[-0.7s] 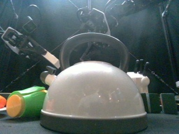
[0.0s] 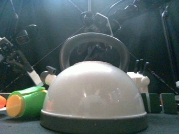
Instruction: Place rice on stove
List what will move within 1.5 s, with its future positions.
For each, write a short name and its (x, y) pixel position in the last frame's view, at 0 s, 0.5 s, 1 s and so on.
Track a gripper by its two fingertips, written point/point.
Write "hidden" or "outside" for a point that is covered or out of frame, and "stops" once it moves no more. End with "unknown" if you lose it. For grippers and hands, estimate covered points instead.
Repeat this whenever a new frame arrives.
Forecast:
white rice box: (34, 77) (25, 81) (20, 85) (14, 90)
left gripper: (31, 70)/(34, 72) (21, 74)/(24, 75) (20, 78)/(23, 78) (21, 83)/(24, 81)
right gripper: (85, 63)/(87, 63) (88, 64)/(90, 64) stops

